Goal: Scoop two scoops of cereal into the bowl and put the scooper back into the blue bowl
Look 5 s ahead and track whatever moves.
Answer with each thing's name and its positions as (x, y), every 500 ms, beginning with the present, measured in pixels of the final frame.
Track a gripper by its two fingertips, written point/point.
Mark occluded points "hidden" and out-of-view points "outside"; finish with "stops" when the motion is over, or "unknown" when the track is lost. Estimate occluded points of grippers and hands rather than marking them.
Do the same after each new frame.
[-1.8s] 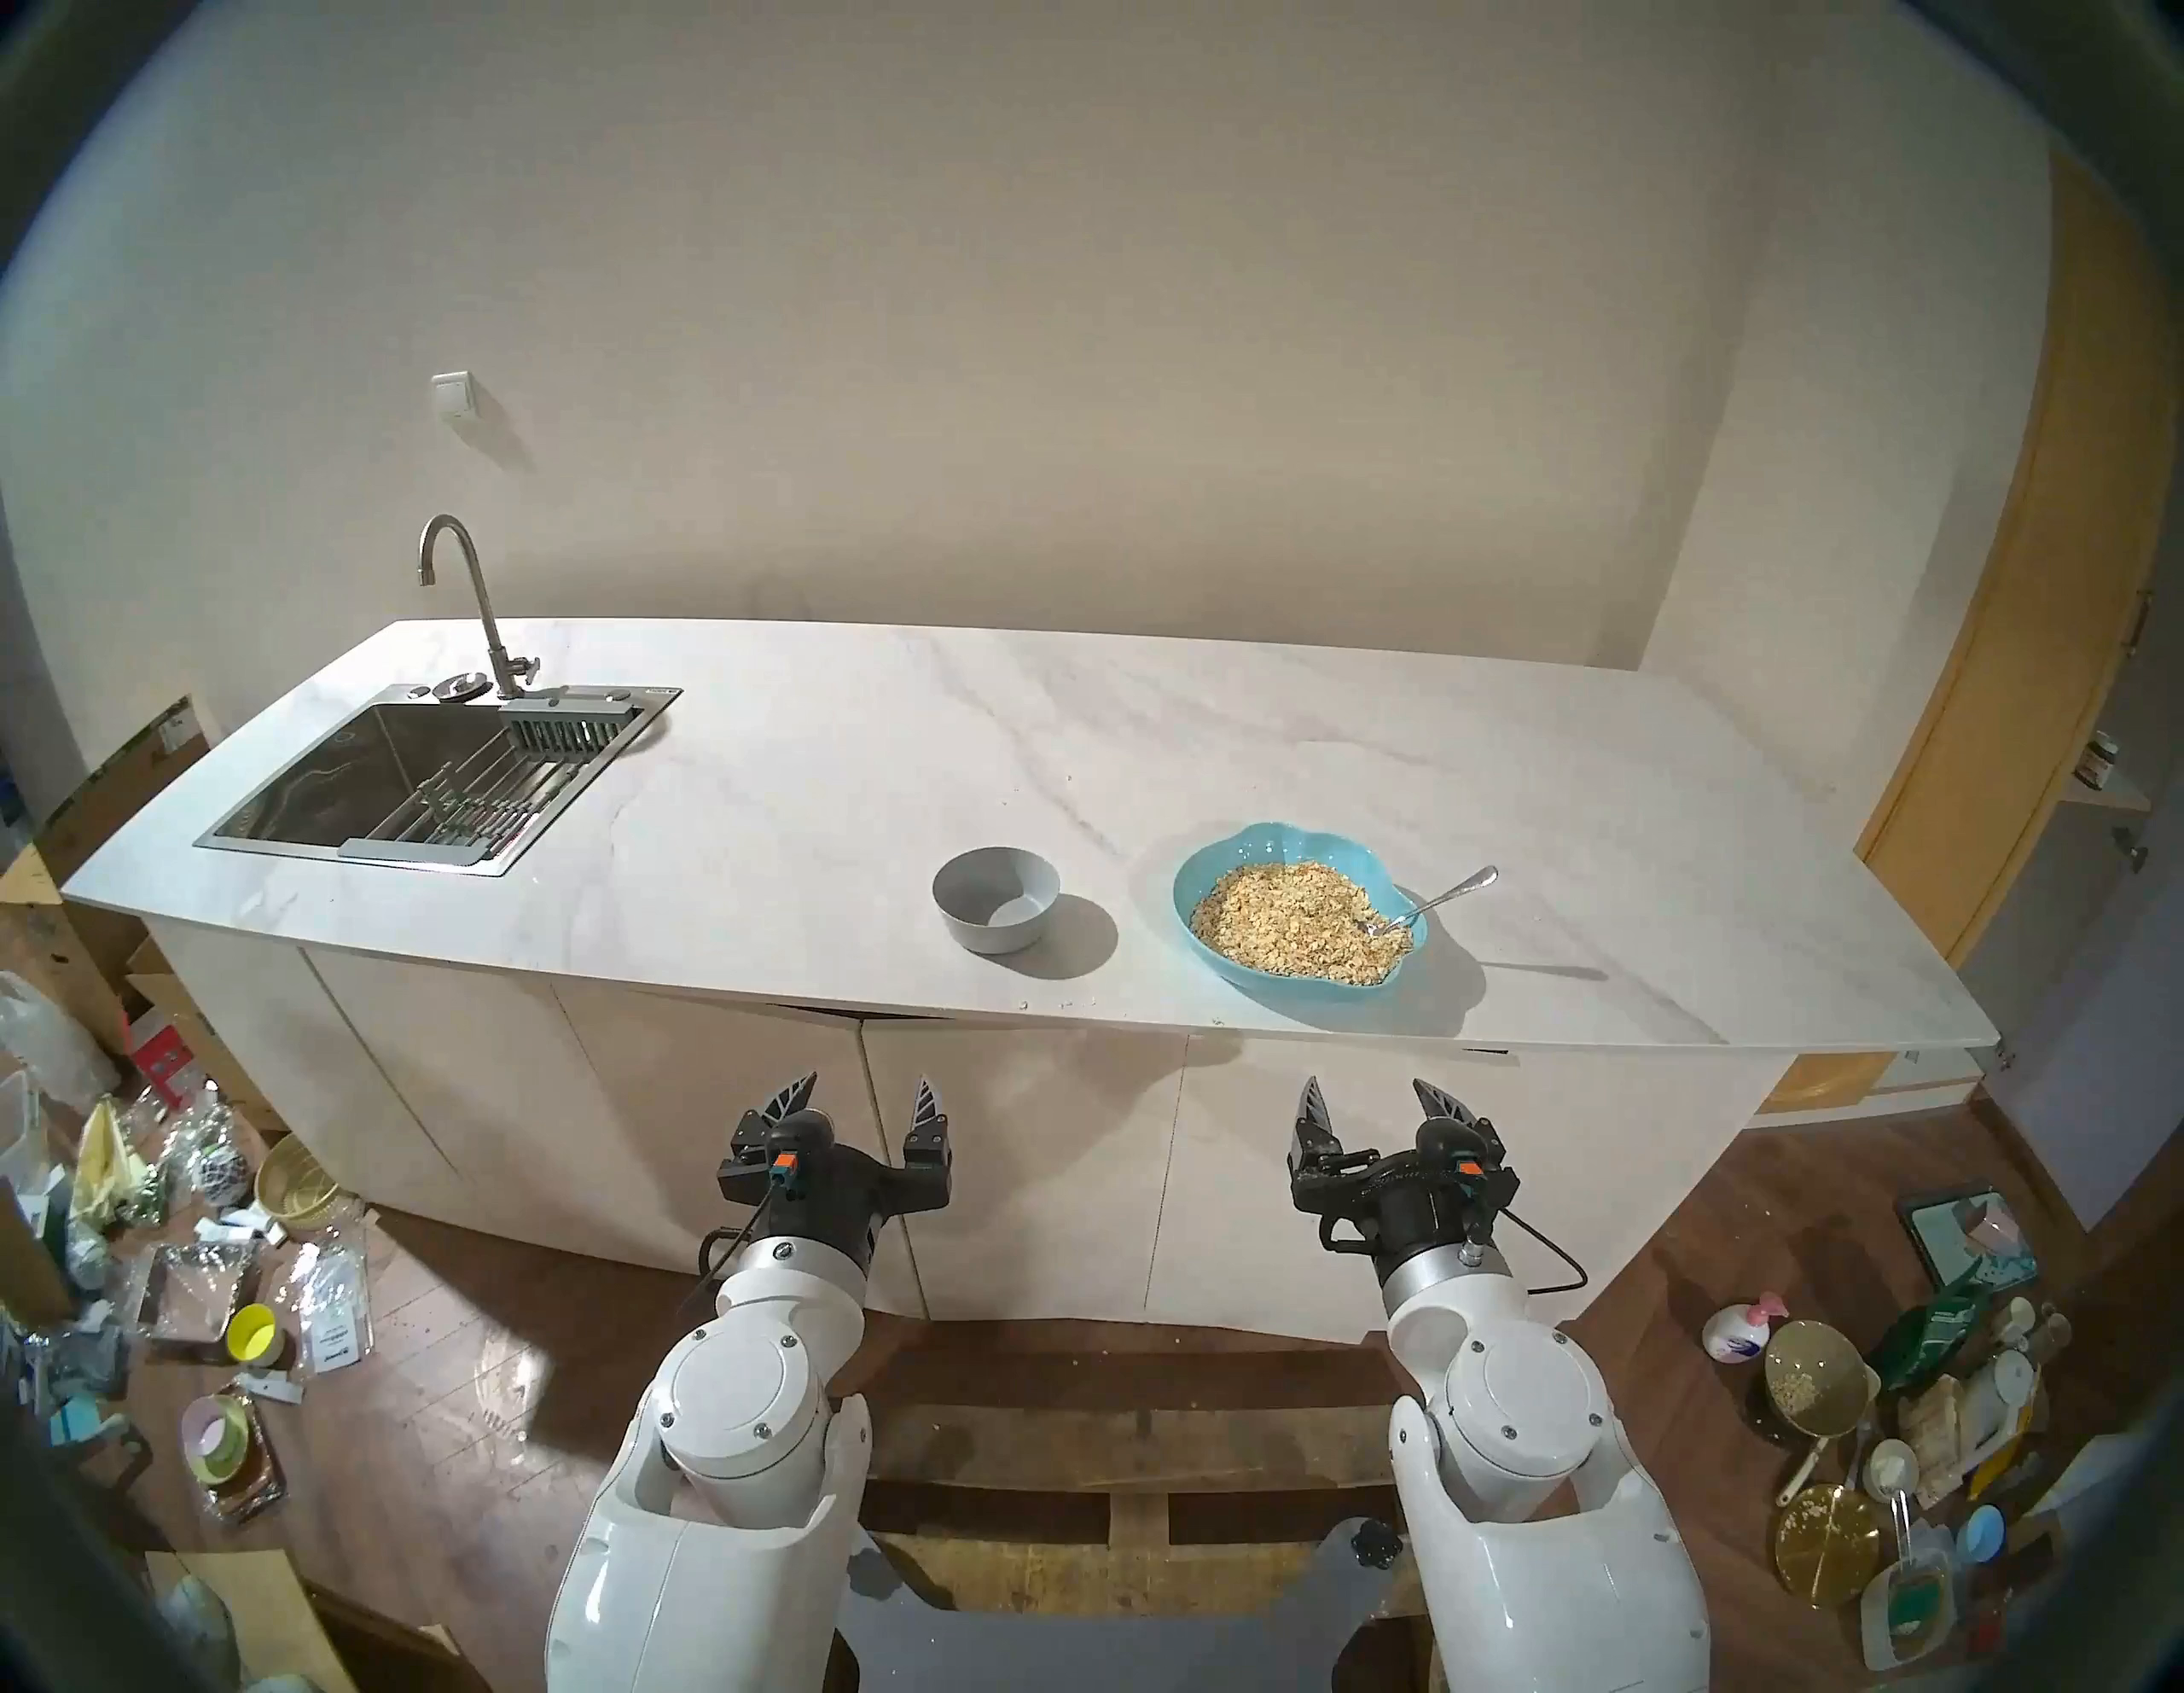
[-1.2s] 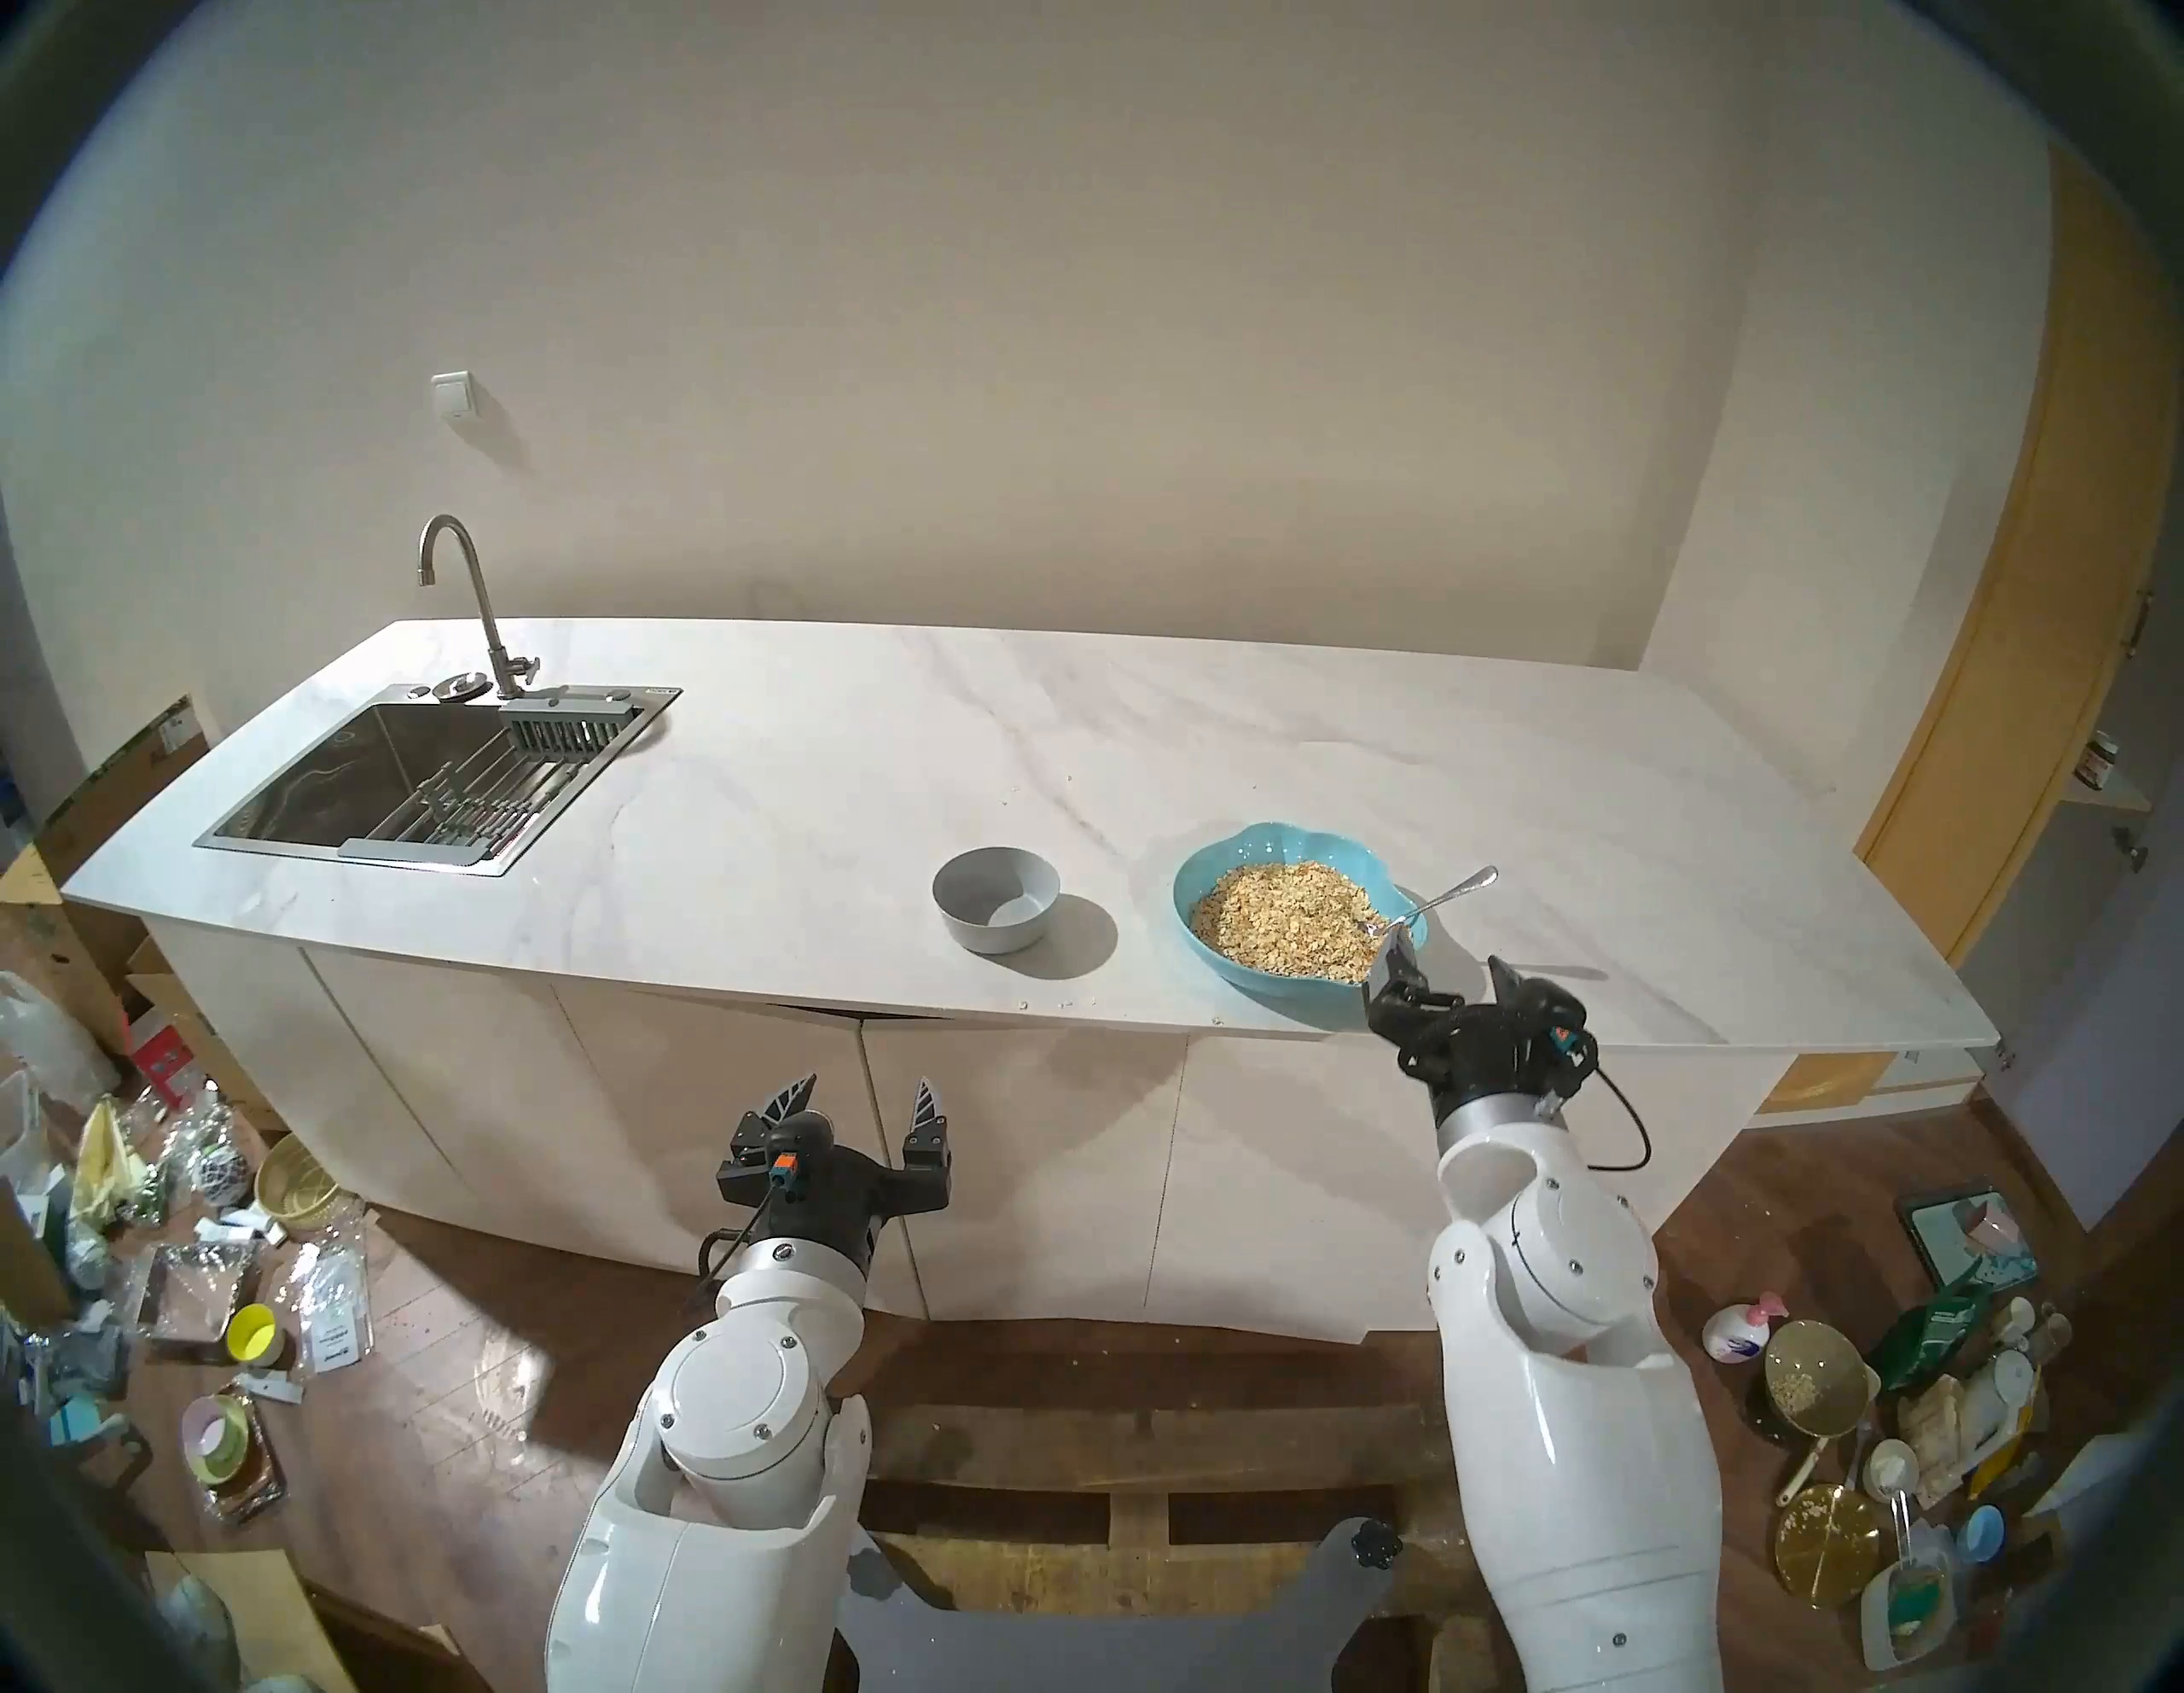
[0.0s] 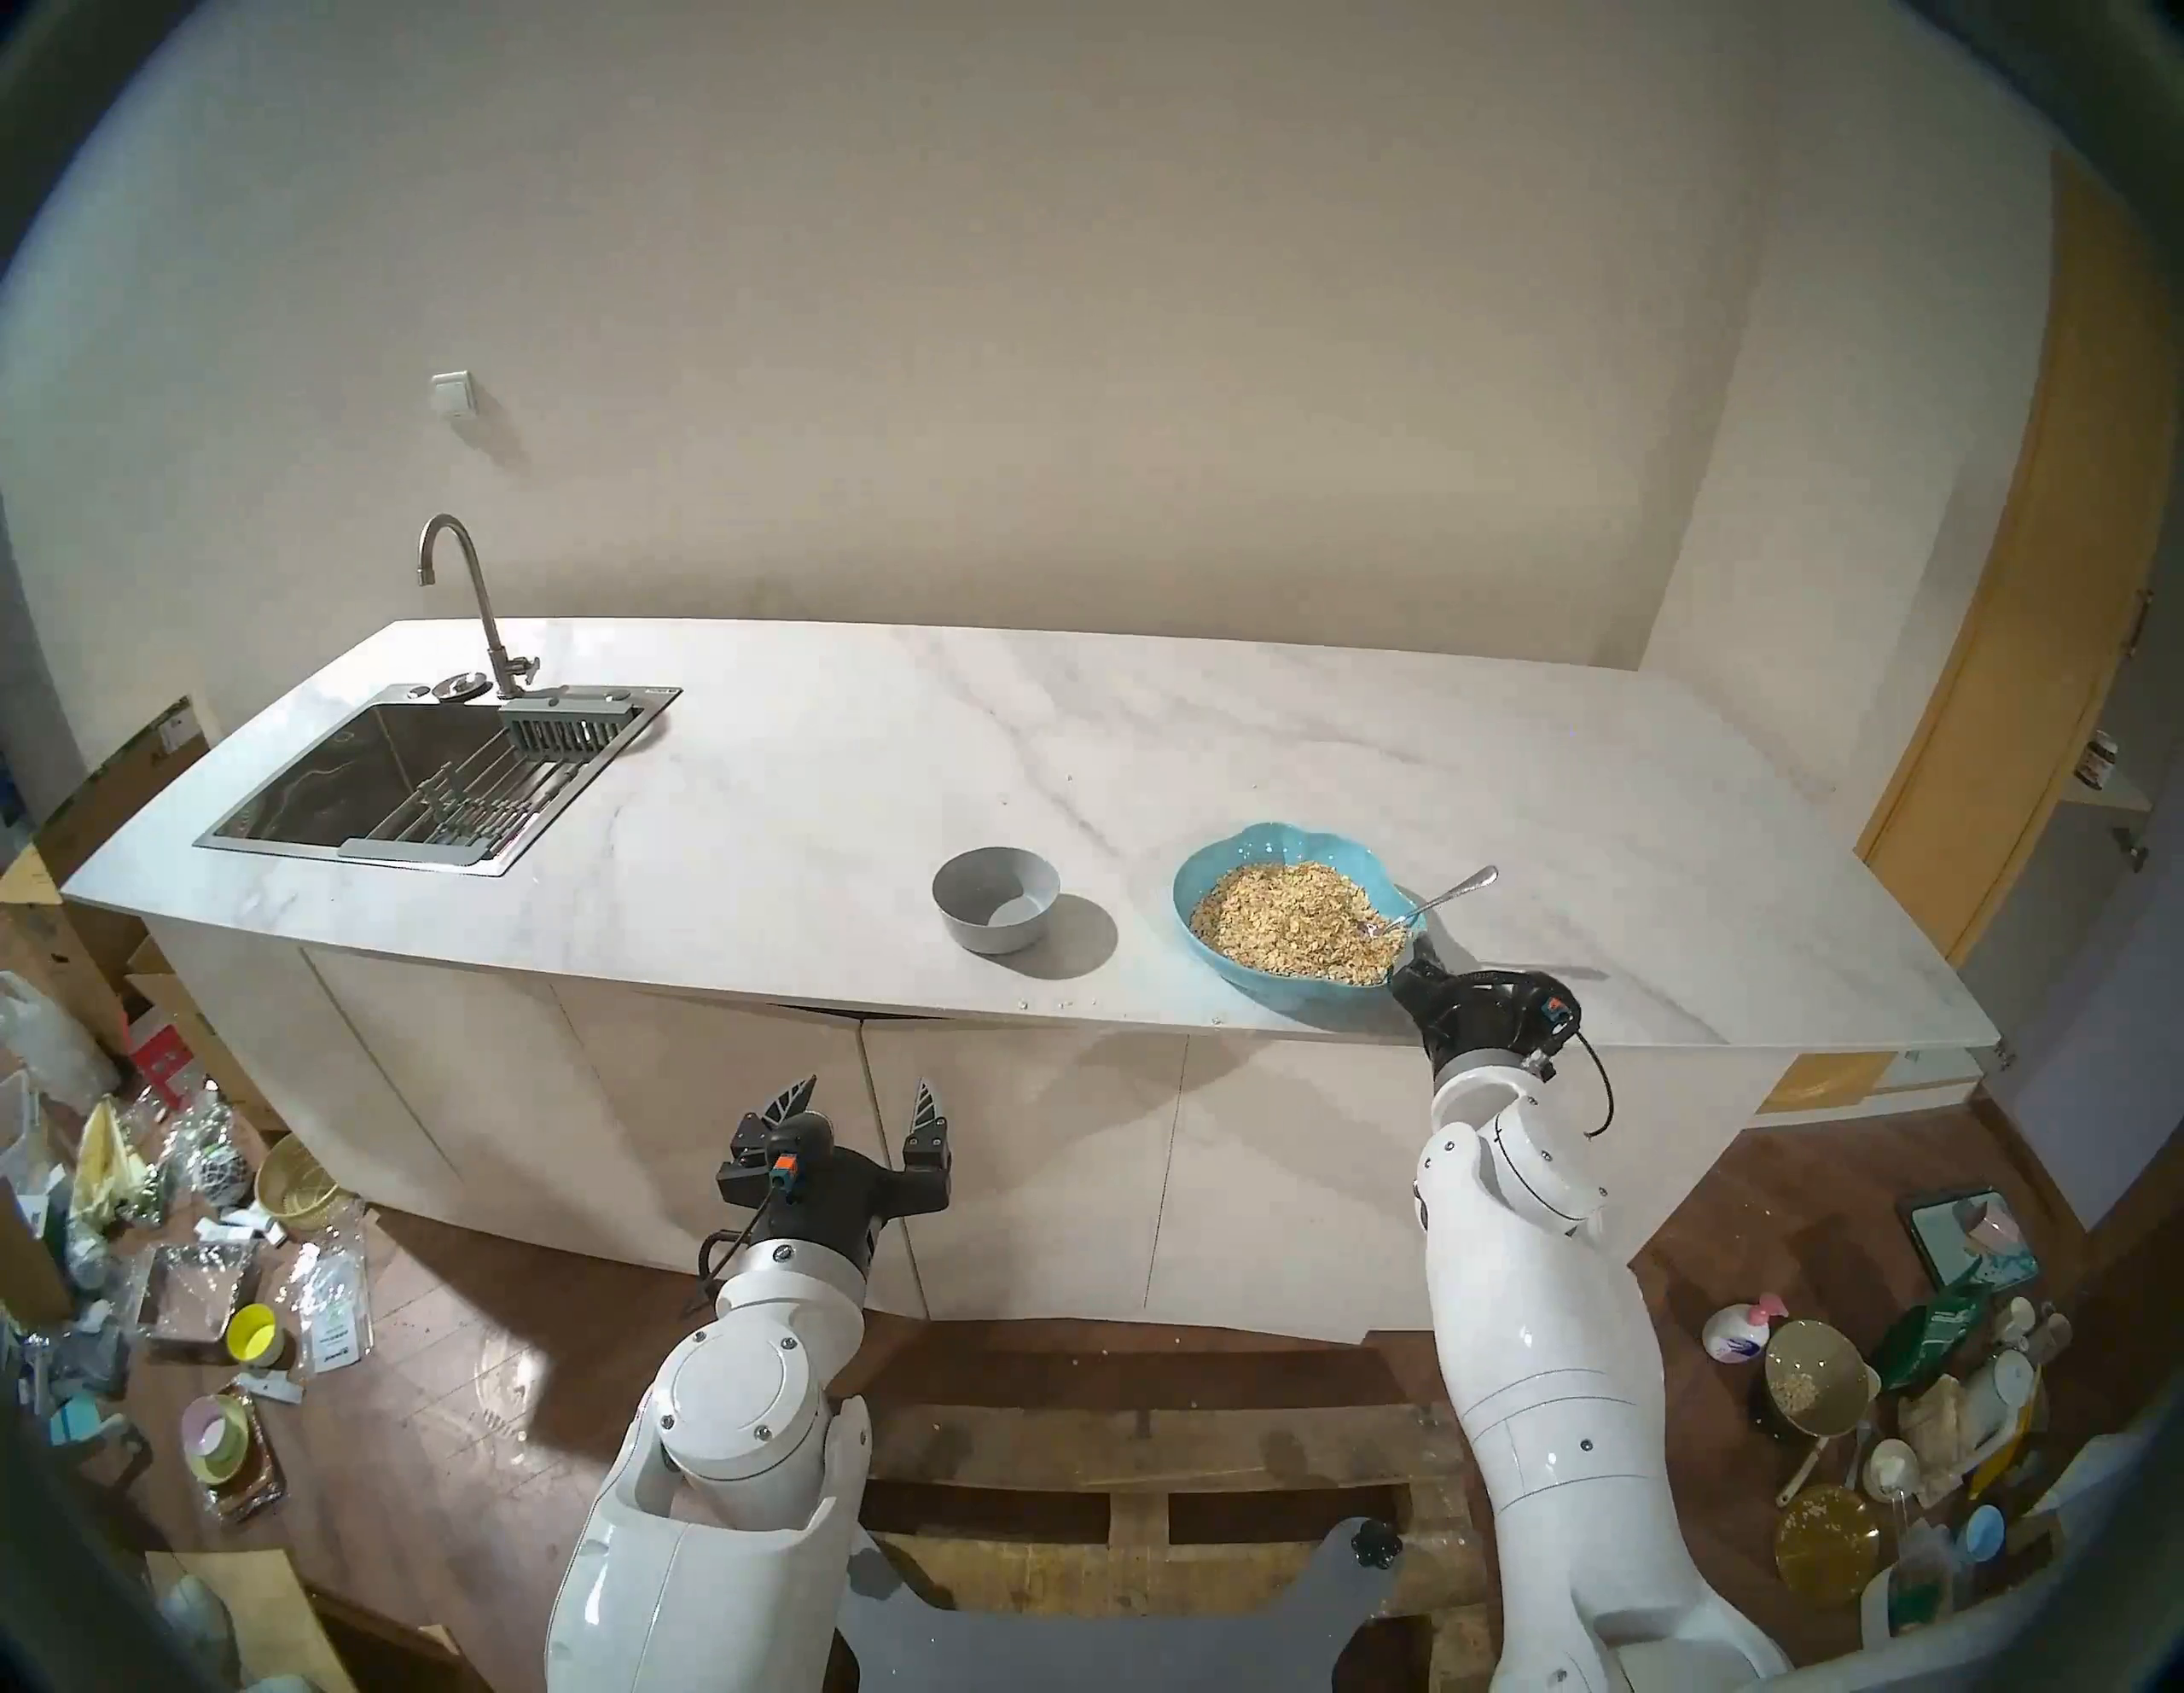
metal spoon: (1426, 905) (1426, 905) (1426, 905) (1426, 905) (1426, 905) (1425, 906) (1424, 907) (1420, 909) (1402, 913) (1375, 915) (1363, 916)
robot's right gripper: (1487, 992)/(1419, 945) (1476, 968)/(1410, 922) (1481, 950)/(1415, 905) (1499, 910)/(1434, 865) (1512, 909)/(1448, 862) (1498, 911)/(1439, 861) (1489, 907)/(1431, 857) (1469, 882)/(1467, 880) (1456, 879)/(1453, 877) (1431, 884)/(1428, 883) (1429, 910)/(1427, 908)

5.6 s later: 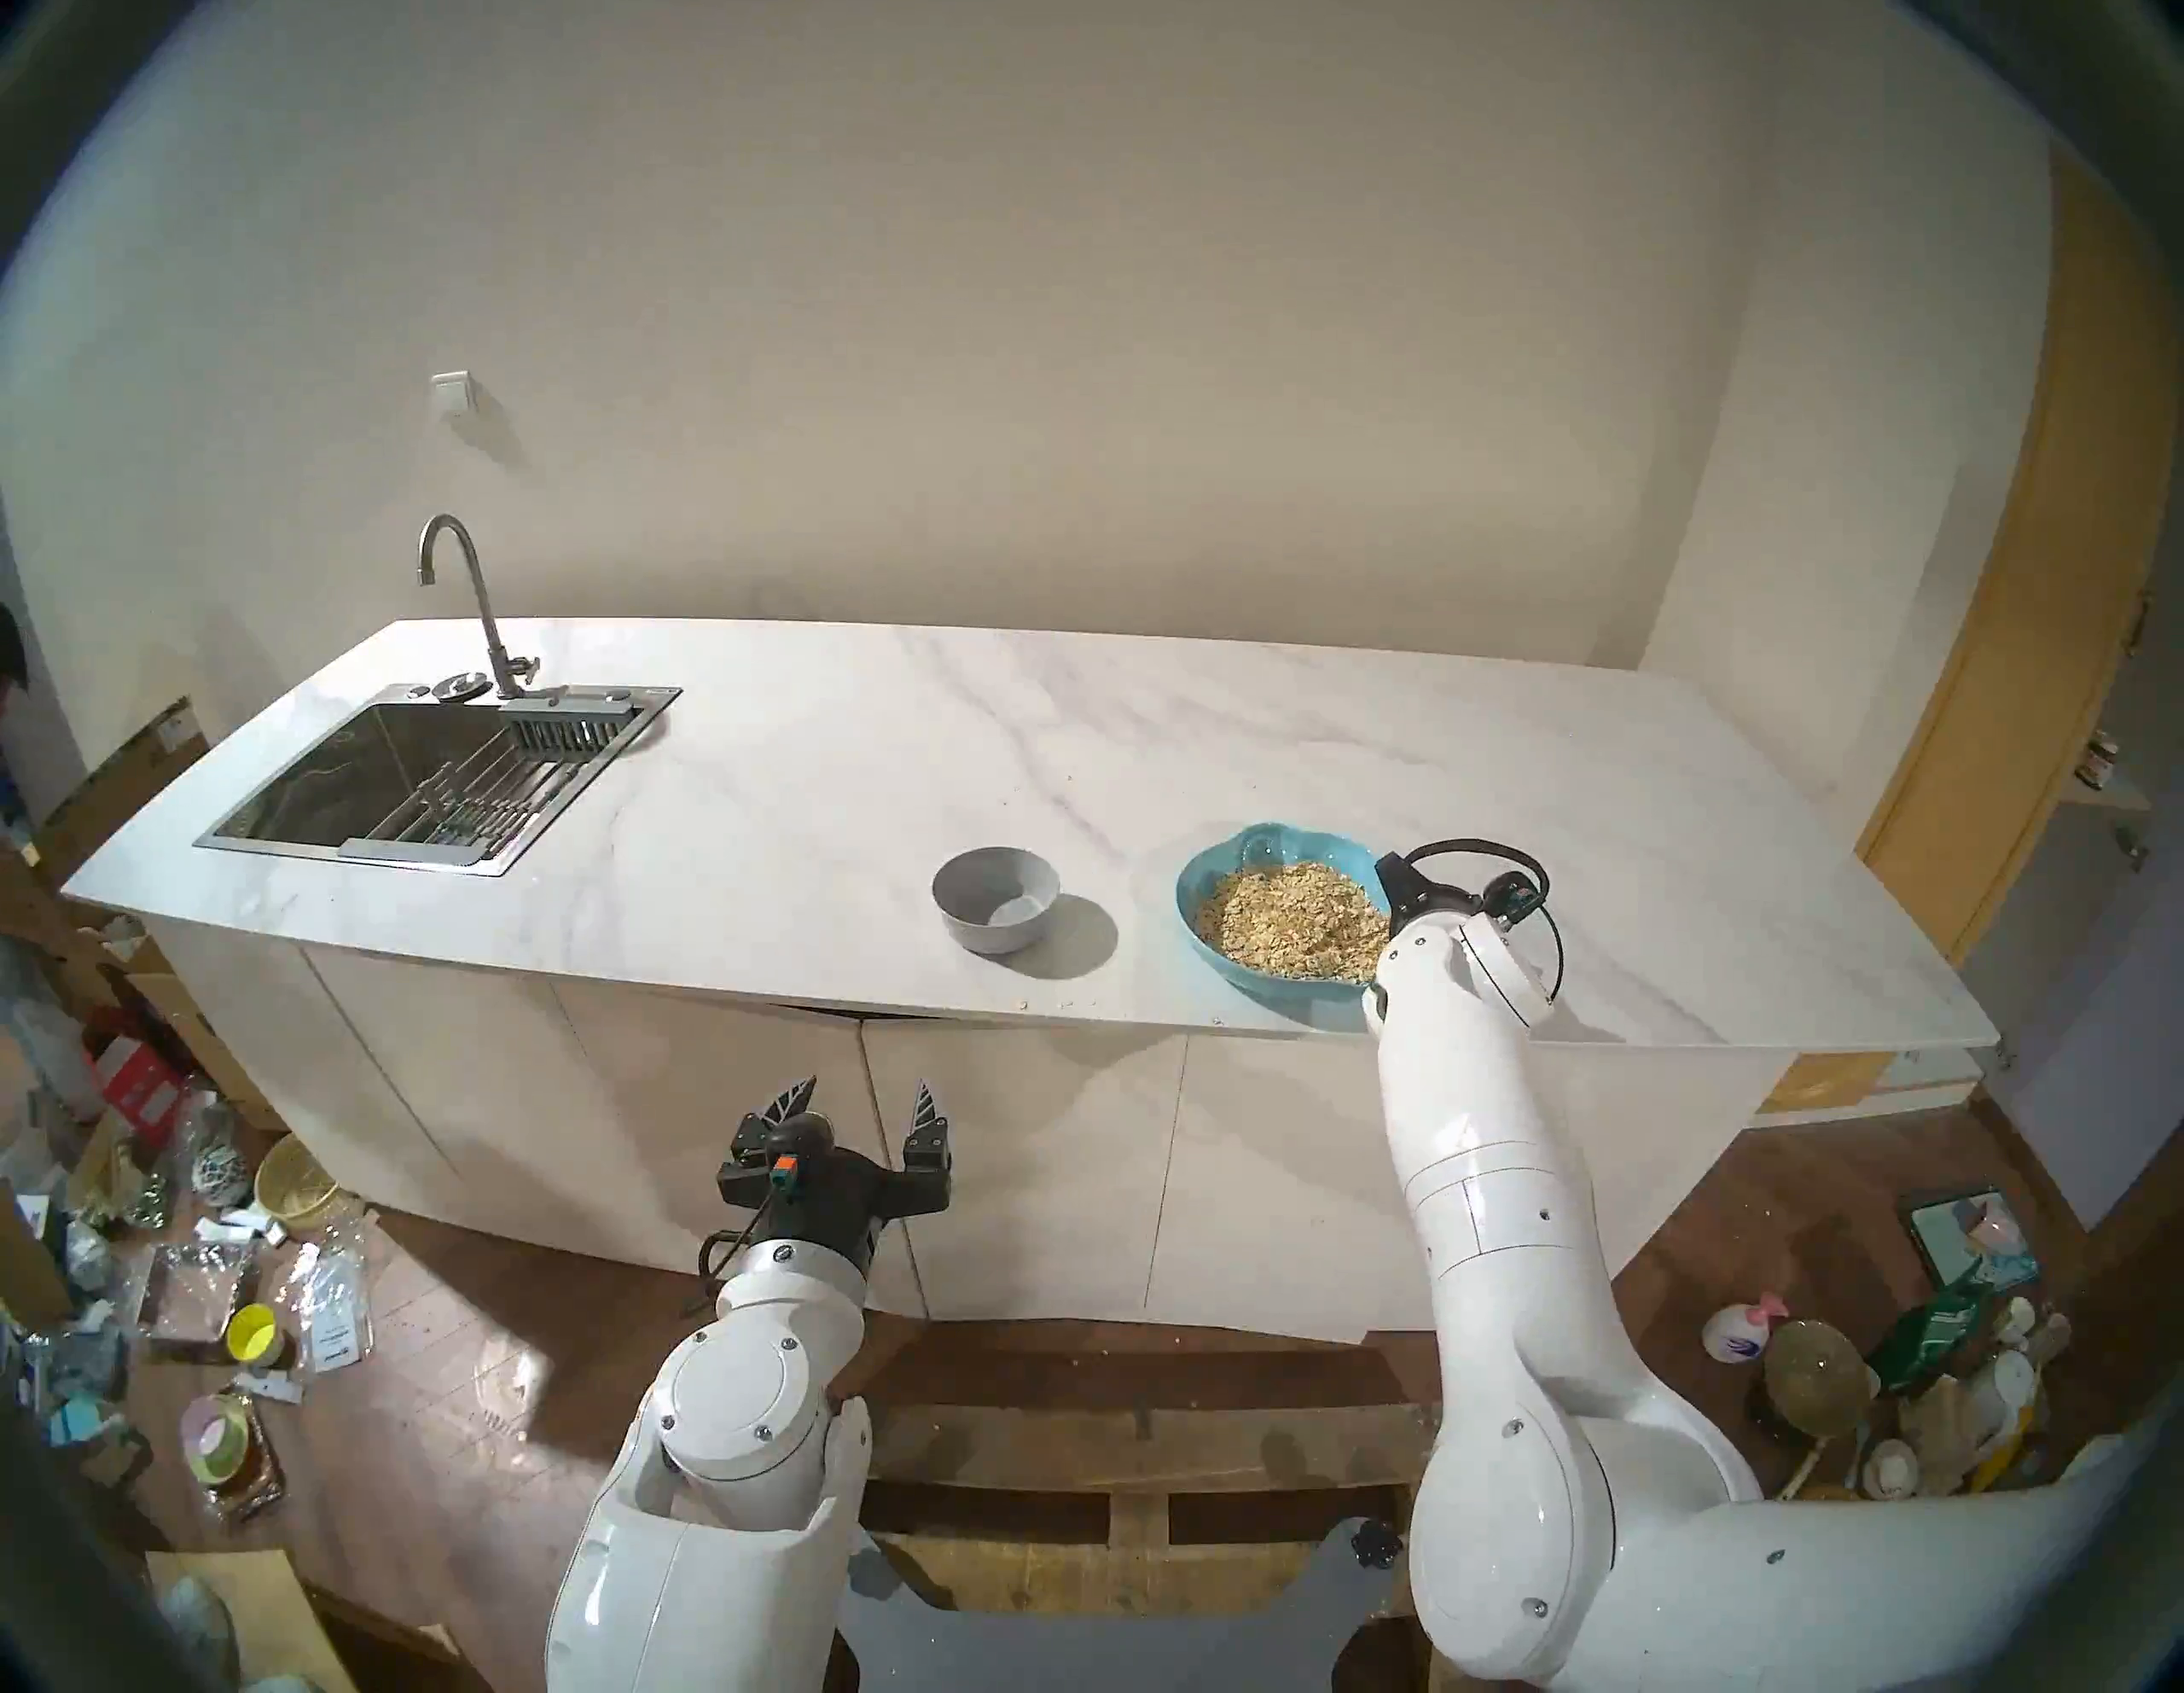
metal spoon: (1355, 918) (1338, 908) (1338, 901) (1324, 895) (1310, 889) (1296, 879) (1276, 867) (1244, 848) (1211, 825) (1139, 819) (1077, 832)
robot's right gripper: (1427, 913)/(1425, 910) (1403, 904)/(1401, 901) (1402, 903)/(1400, 900) (1394, 902)/(1393, 899) (1368, 896)/(1367, 893) (1356, 887)/(1355, 884) (1333, 869)/(1332, 866) (1305, 847)/(1304, 844) (1268, 819)/(1267, 816) (1167, 791)/(1166, 787) (1133, 825)/(1132, 822)

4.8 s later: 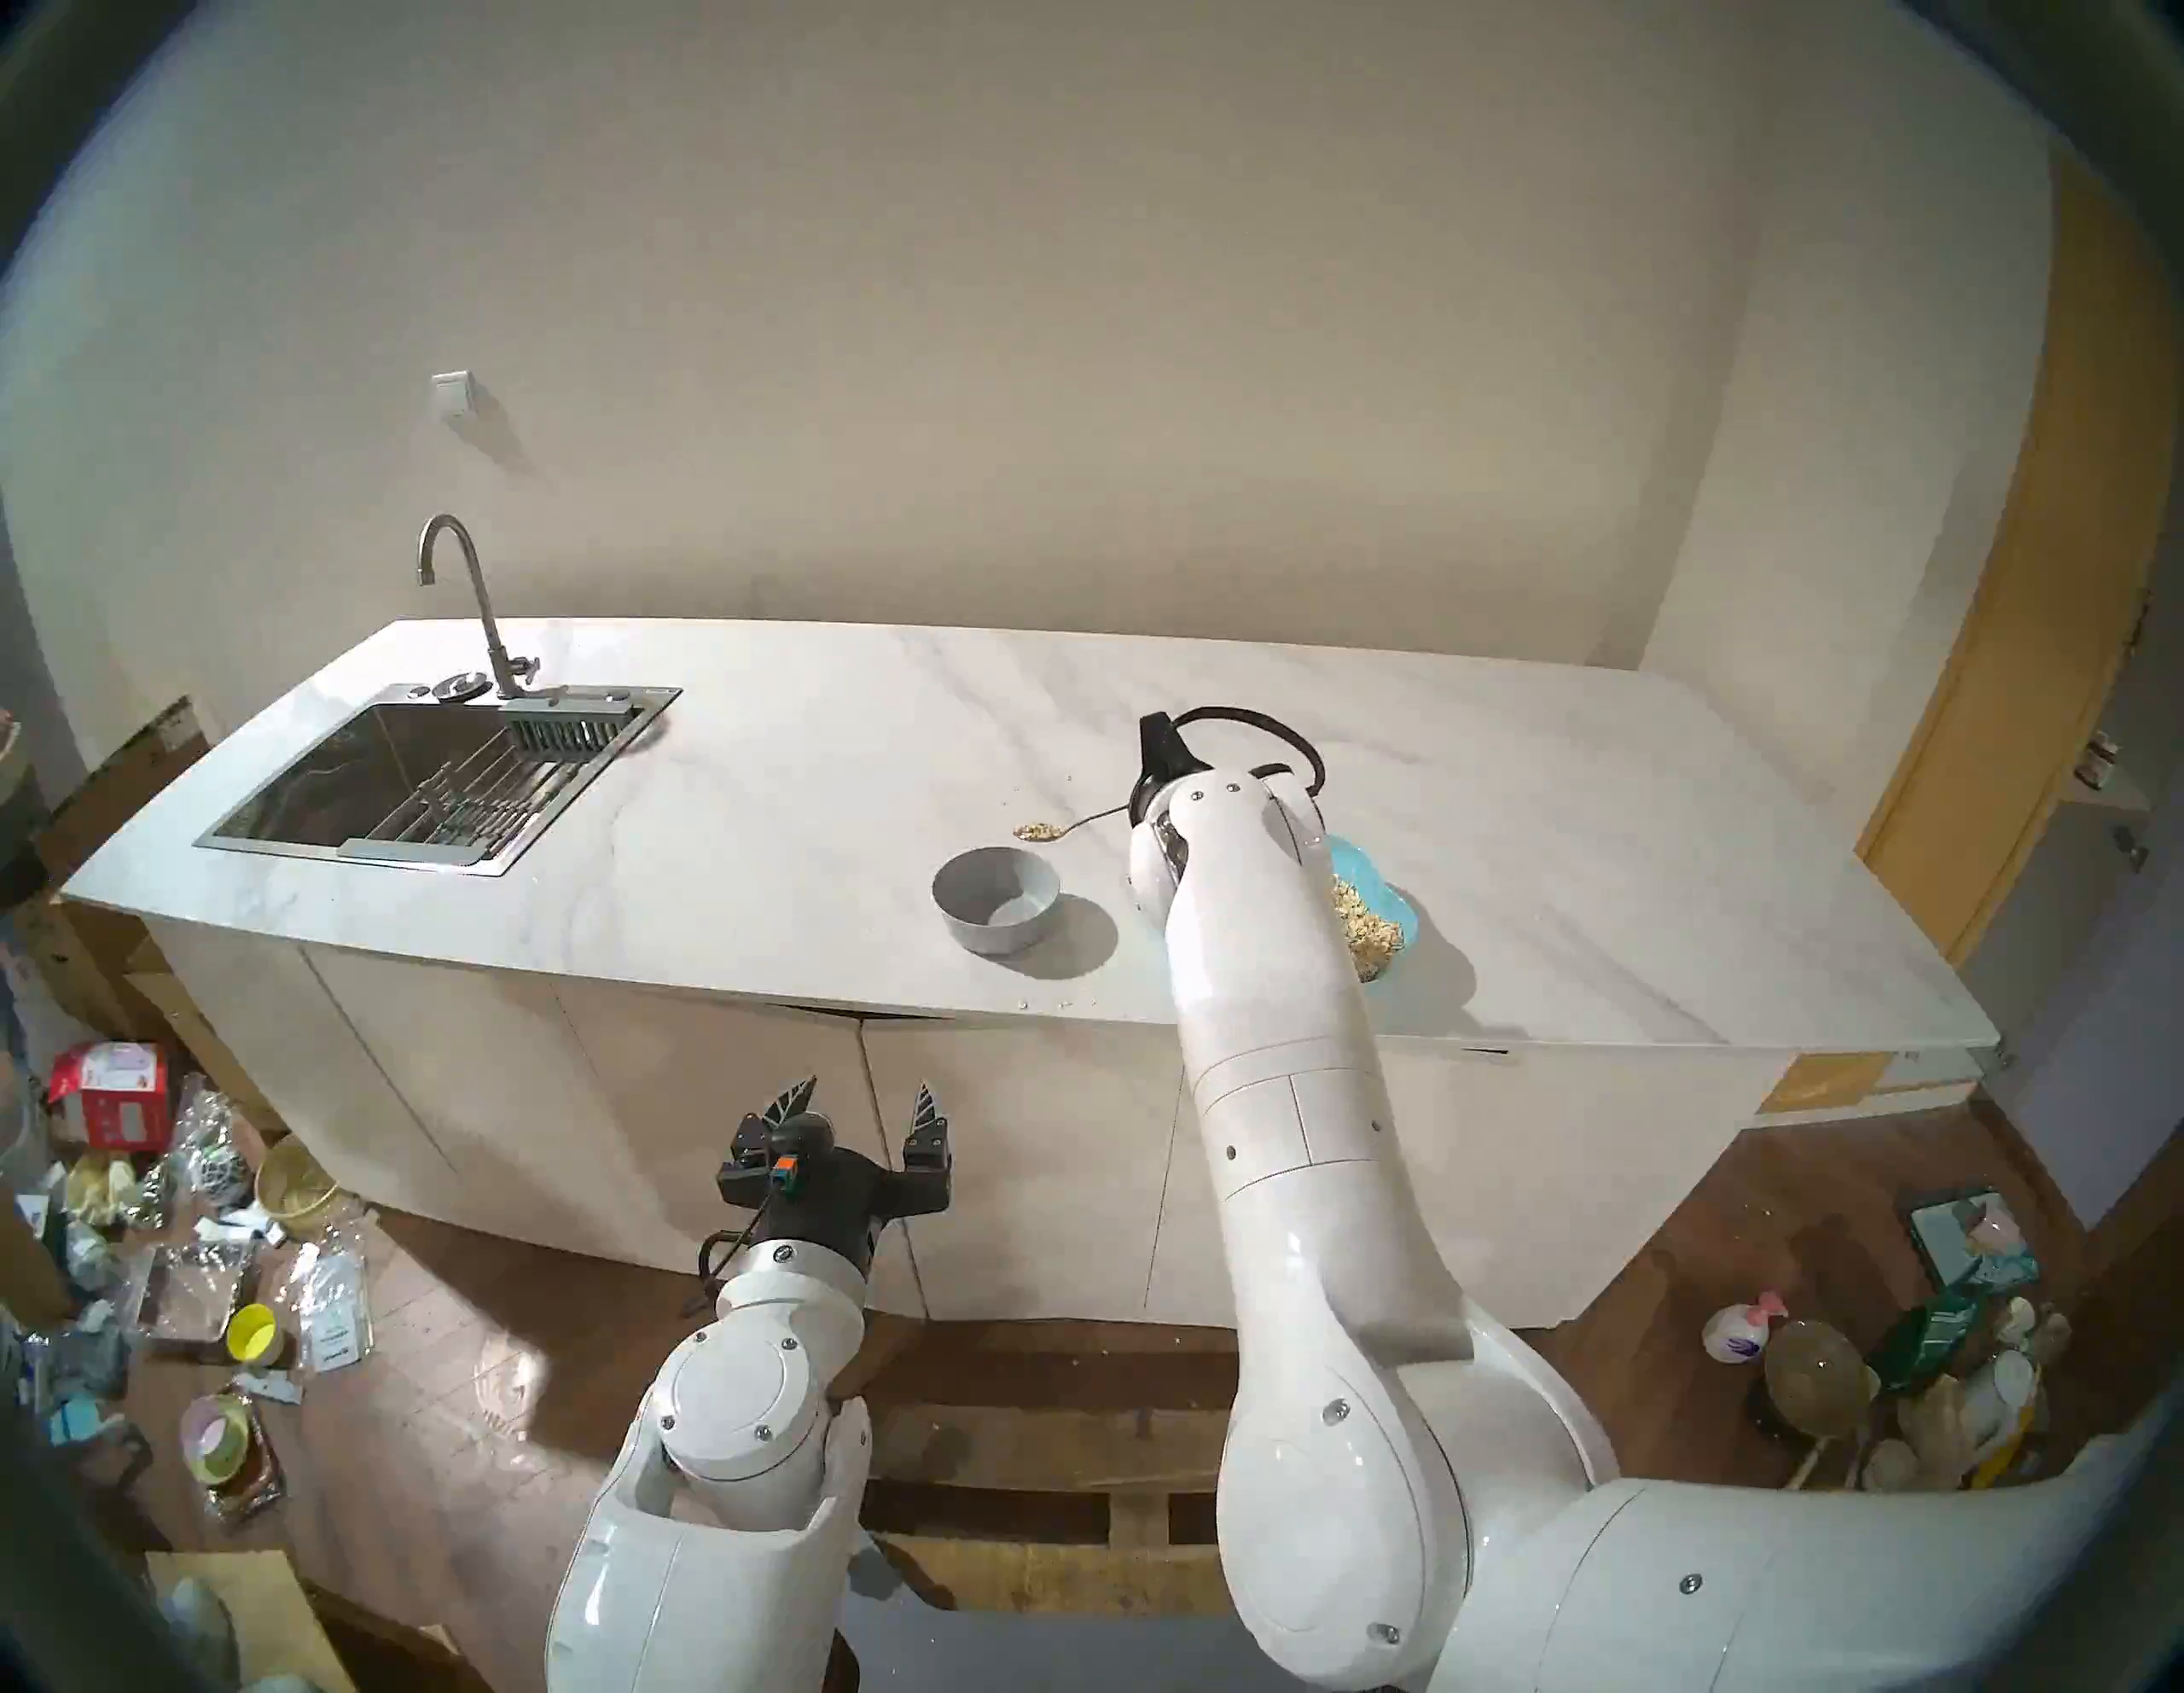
metal spoon: (1095, 816) (1060, 834) (1038, 825) (1035, 825) (1044, 836) (1039, 843) (1035, 851) hidden (1191, 819) (1291, 817) (1362, 855)
robot's right gripper: (1152, 803)/(1151, 800) (1115, 823)/(1114, 820) (1094, 796)/(1093, 792) (1089, 785)/(1087, 782) (1113, 792)/(1111, 789) (1086, 783)/(1083, 781) (1089, 763)/(1086, 761) (1051, 753)/(1047, 752) (1127, 746)/(1124, 744) (1350, 722)/(1347, 721) (1405, 796)/(1401, 794)

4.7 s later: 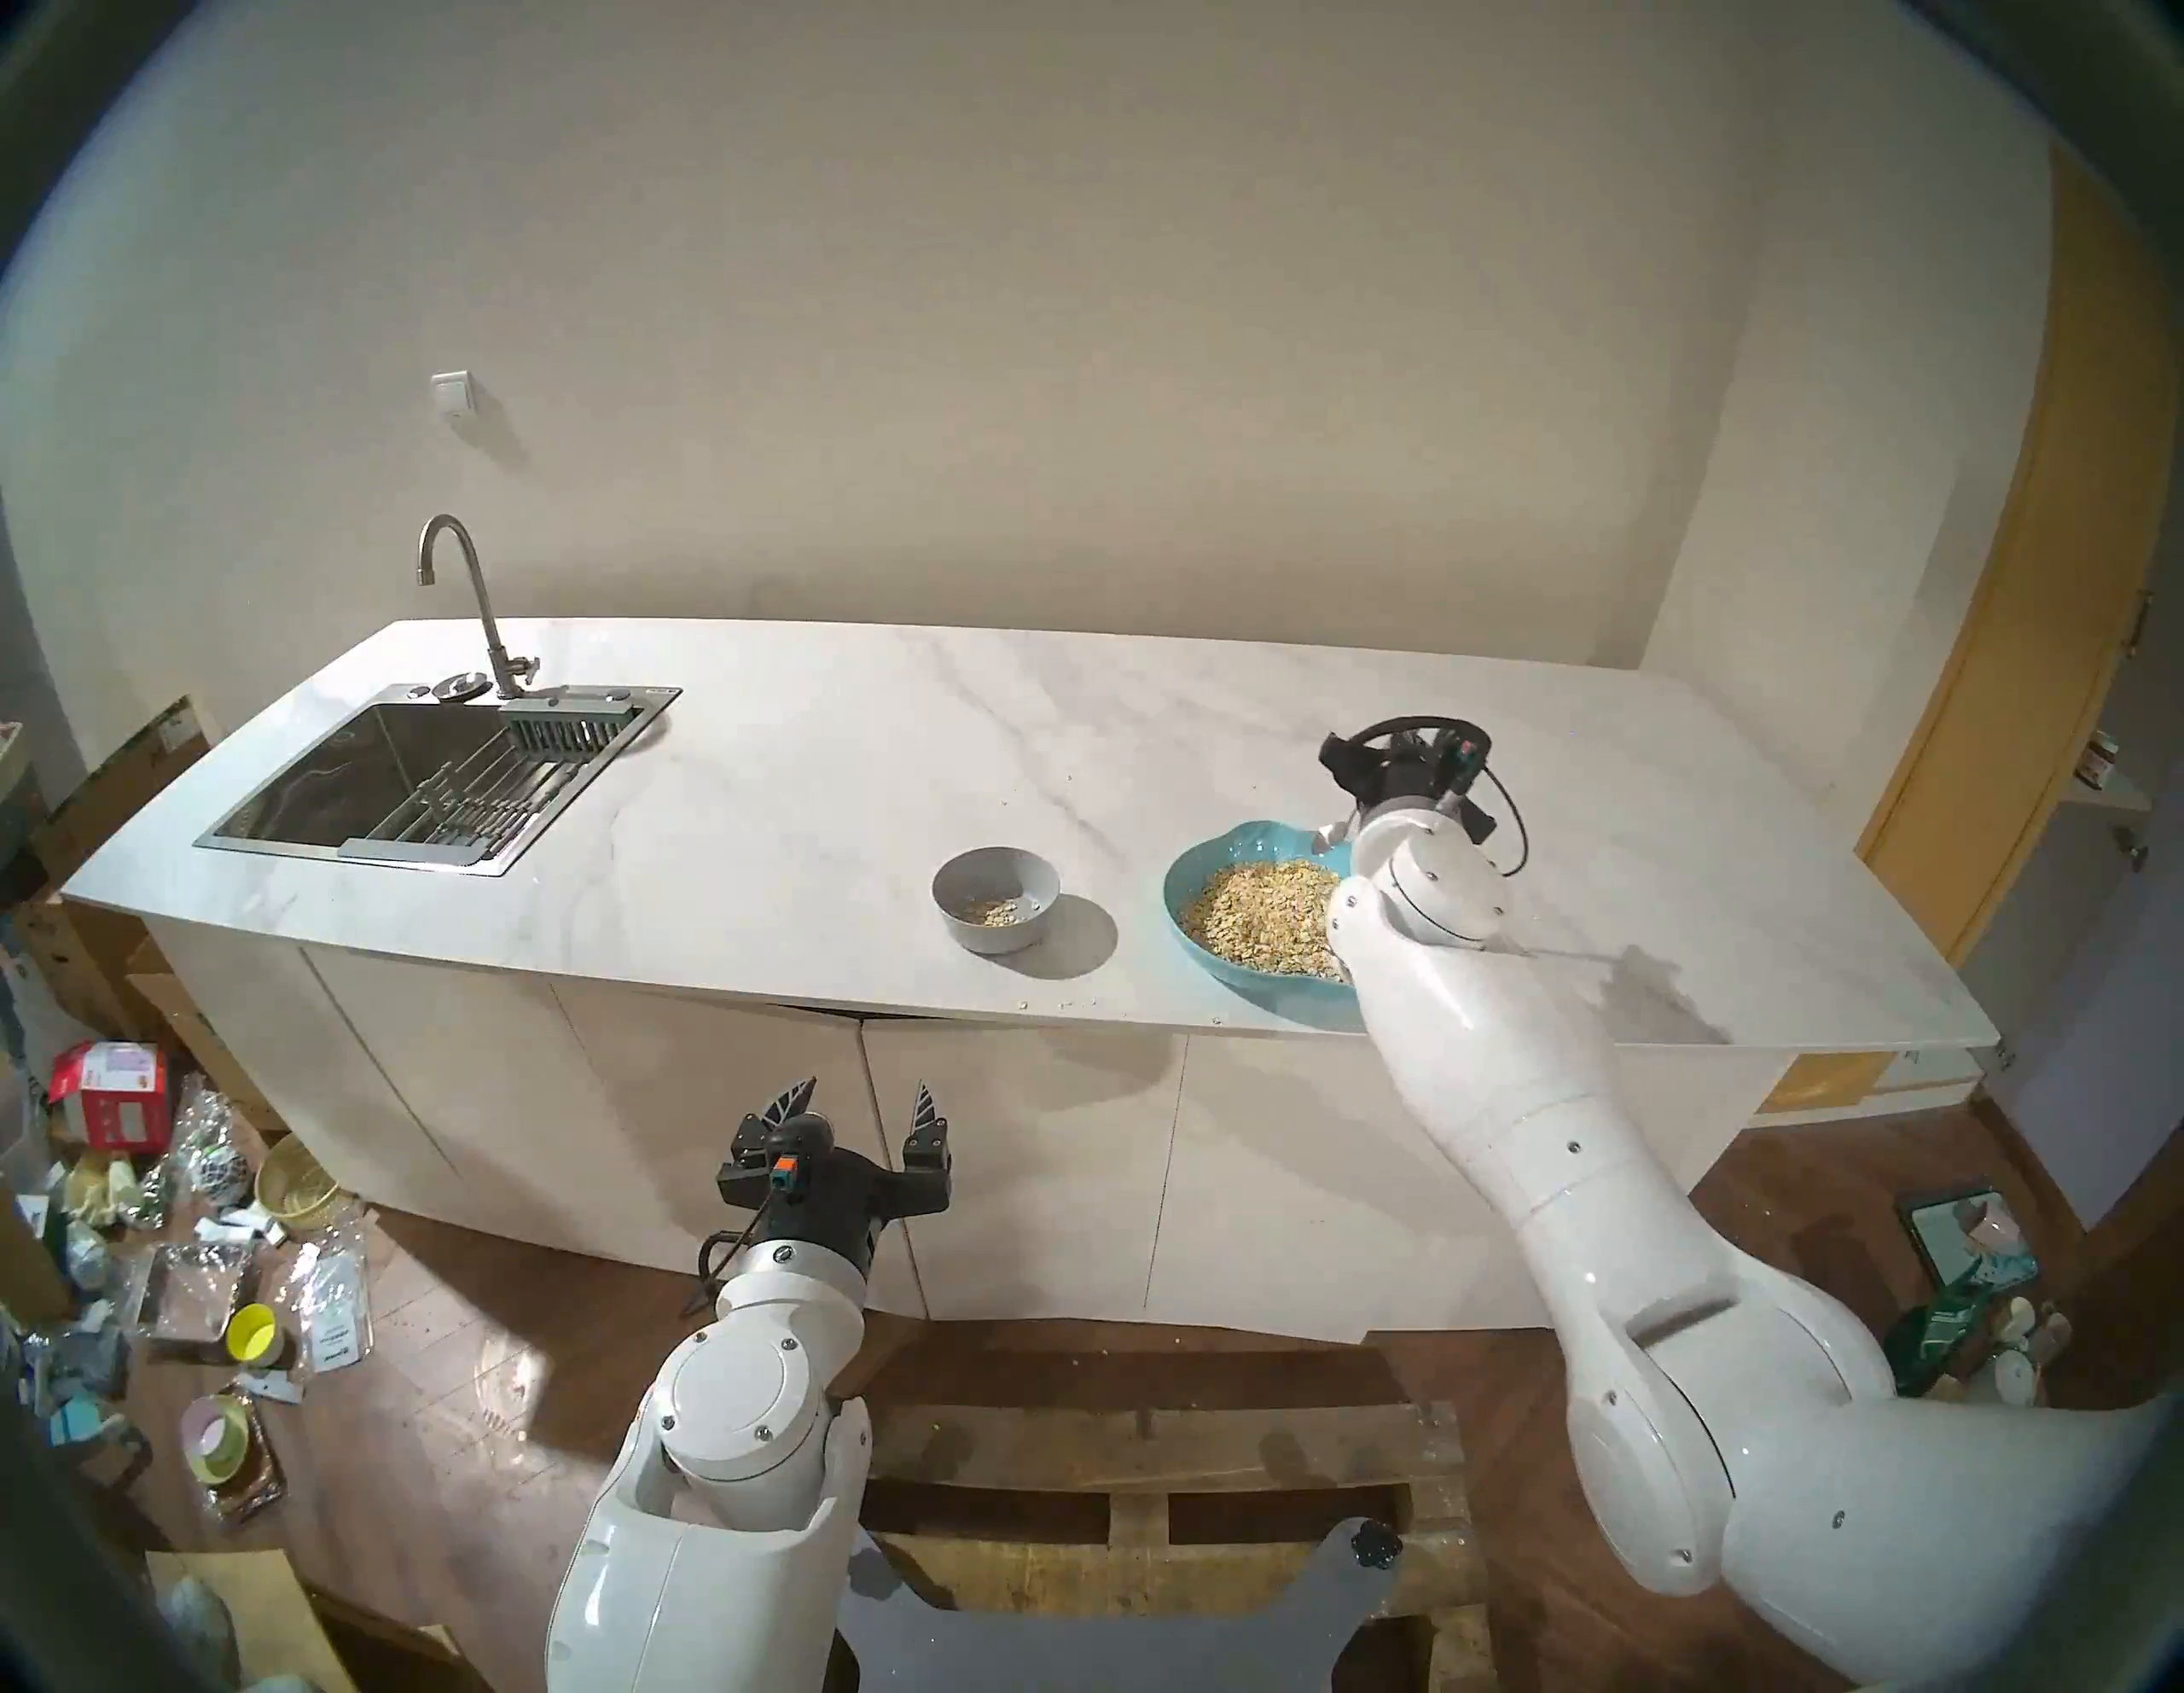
metal spoon: (1358, 816) (1365, 881) (1358, 900) (1333, 915) (1303, 918) (1283, 907) (1264, 897) (1263, 894) (1290, 903) stops
robot's right gripper: (1401, 739)/(1398, 738) (1399, 806)/(1396, 804) (1401, 821)/(1398, 820) (1377, 844)/(1374, 842) (1338, 858)/(1335, 856) (1335, 863)/(1332, 861) (1304, 861)/(1301, 859) (1302, 844)/(1300, 841) (1375, 865)/(1373, 862) (1370, 875)/(1367, 872) (1356, 904)/(1355, 901)

